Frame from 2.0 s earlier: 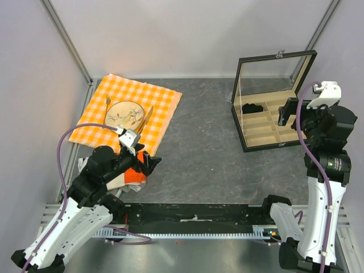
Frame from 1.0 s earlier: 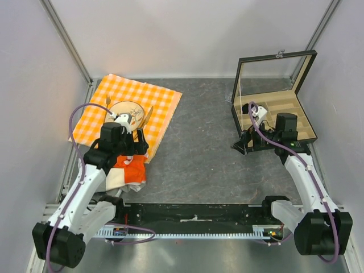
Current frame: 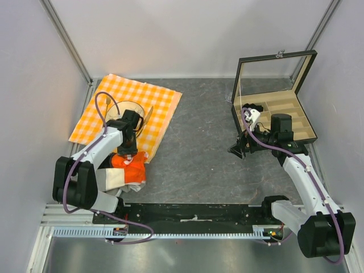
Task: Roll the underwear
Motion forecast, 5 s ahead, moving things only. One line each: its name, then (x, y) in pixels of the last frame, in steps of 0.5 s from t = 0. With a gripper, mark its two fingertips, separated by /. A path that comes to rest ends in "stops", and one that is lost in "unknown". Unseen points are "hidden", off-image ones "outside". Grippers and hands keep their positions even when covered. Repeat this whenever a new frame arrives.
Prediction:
orange underwear with white trim: (130, 166) (131, 165) (135, 135) (185, 148) (212, 156) (199, 154) (193, 153) (197, 151) (197, 151) (198, 151) (188, 144)
robot's left gripper: (125, 156)/(131, 156) (124, 147)/(124, 147) (123, 121)/(123, 121) (178, 128)/(178, 128) (173, 142)/(173, 142) (156, 122)/(166, 122) (144, 137)/(158, 141) (177, 155)/(186, 164) (189, 154)/(202, 161) (189, 150)/(200, 153) (157, 142)/(170, 144)
robot's right gripper: (228, 149)/(238, 136) (228, 149)/(238, 136) (229, 149)/(238, 136) (229, 150)/(239, 136) (232, 148)/(242, 136) (224, 164)/(225, 147) (206, 153)/(205, 146) (202, 141)/(202, 141) (199, 136)/(199, 136) (202, 136)/(202, 136) (174, 113)/(174, 113)

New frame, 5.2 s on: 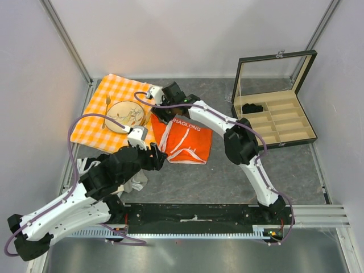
orange underwear with white trim: (183, 140) (183, 140) (183, 140) (188, 146) (197, 154) (203, 161) (203, 161) (202, 160) (199, 158) (196, 157) (196, 157)
robot's left gripper: (154, 151)/(167, 154) (155, 156)/(168, 159) (156, 162)/(169, 165) (158, 164)/(171, 166) (176, 149)/(188, 150) (187, 140)/(196, 141) (186, 143)/(189, 144) (182, 145)/(183, 145) (159, 145)/(162, 144) (153, 142)/(157, 140) (178, 148)/(180, 148)
robot's right gripper: (161, 120)/(167, 111) (201, 146)/(202, 133) (203, 162)/(202, 155) (217, 176)/(217, 176) (220, 161)/(221, 153) (219, 156)/(222, 149) (219, 156)/(222, 149) (219, 156)/(222, 149) (220, 156)/(222, 149) (224, 160)/(226, 154) (223, 165)/(224, 161)

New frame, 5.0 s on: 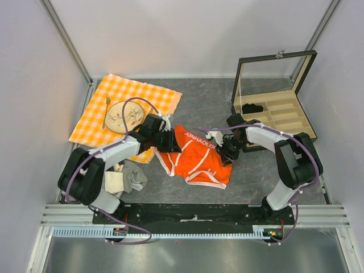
orange underwear with white trim: (196, 157) (198, 155) (201, 151) (204, 149) (204, 150) (203, 151) stops
robot's left gripper: (178, 151)/(181, 151) (181, 149)/(183, 149) (183, 136)/(187, 136) (152, 127)/(164, 130) (142, 134)/(156, 138) (143, 136)/(156, 139) (143, 137)/(157, 140) (143, 137)/(157, 140) (144, 138)/(158, 141) (159, 144)/(171, 147) (173, 117)/(183, 121)
robot's right gripper: (223, 165)/(224, 162) (226, 163)/(227, 160) (227, 163)/(229, 159) (214, 158)/(215, 155) (206, 166)/(206, 165) (199, 177)/(199, 175) (196, 181)/(194, 176) (197, 161)/(197, 160) (191, 178)/(191, 176) (202, 146)/(202, 141) (210, 143)/(211, 139)

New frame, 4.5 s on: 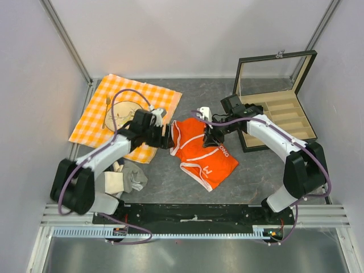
orange underwear with white trim: (203, 152) (203, 152) (203, 152) (203, 152) (203, 152) (203, 149) (205, 151) (207, 157) (211, 160) (215, 163) (219, 167)
robot's left gripper: (162, 142)/(174, 145) (173, 116)/(183, 120) (174, 124)/(179, 127) (176, 125)/(177, 126) (177, 125)/(177, 125) (176, 121)/(176, 121) (180, 126)/(180, 126) (194, 146)/(194, 146) (201, 158)/(201, 158) (206, 165)/(206, 165) (211, 172)/(211, 172)
robot's right gripper: (203, 146)/(203, 141) (210, 144)/(211, 139) (208, 137)/(210, 131) (202, 121)/(203, 114) (200, 120)/(200, 120) (202, 114)/(202, 114) (208, 122)/(208, 122) (218, 136)/(218, 136) (224, 144)/(224, 144) (229, 150)/(229, 150) (232, 157)/(232, 157)

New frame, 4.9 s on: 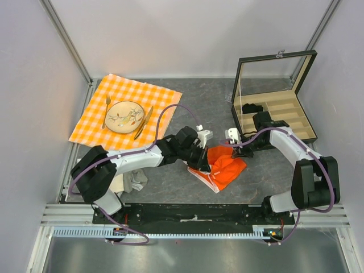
orange underwear with white trim: (219, 167) (221, 168) (222, 169) (222, 169) (222, 169) (221, 169) (220, 168) (212, 162) (204, 156) (205, 158) (206, 159)
robot's left gripper: (210, 171)/(210, 171) (214, 183)/(217, 185) (215, 176)/(219, 178) (214, 185)/(216, 186) (208, 174)/(213, 176) (204, 167)/(206, 168) (199, 172)/(201, 172) (186, 157)/(188, 157) (171, 136)/(184, 138) (189, 160)/(192, 161) (190, 165)/(192, 165)
robot's right gripper: (232, 156)/(232, 156) (240, 168)/(239, 162) (238, 167)/(238, 165) (241, 171)/(241, 170) (241, 167)/(241, 165) (235, 162)/(234, 159) (229, 158)/(229, 155) (218, 143)/(218, 142) (222, 156)/(217, 137) (225, 172)/(218, 160) (225, 173)/(222, 167)

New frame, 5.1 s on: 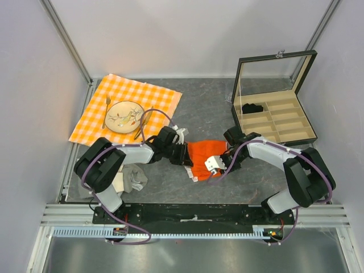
orange underwear with white trim: (206, 159) (207, 162) (208, 165) (209, 165) (209, 165) (211, 166) (212, 168) (213, 168) (214, 168) stops
robot's left gripper: (190, 165)/(192, 165) (190, 171)/(195, 175) (197, 178)/(201, 190) (201, 179)/(204, 191) (205, 184)/(205, 184) (204, 187)/(204, 187) (202, 187)/(202, 187) (205, 186)/(205, 186) (205, 184)/(205, 184) (204, 183)/(204, 183) (202, 172)/(202, 172)
robot's right gripper: (224, 172)/(222, 168) (225, 177)/(225, 176) (226, 174)/(226, 174) (227, 174)/(227, 174) (228, 175)/(228, 174) (229, 175)/(229, 174) (230, 175)/(228, 171) (235, 182)/(229, 169) (232, 188)/(227, 177) (230, 182)/(230, 182) (230, 178)/(230, 178)

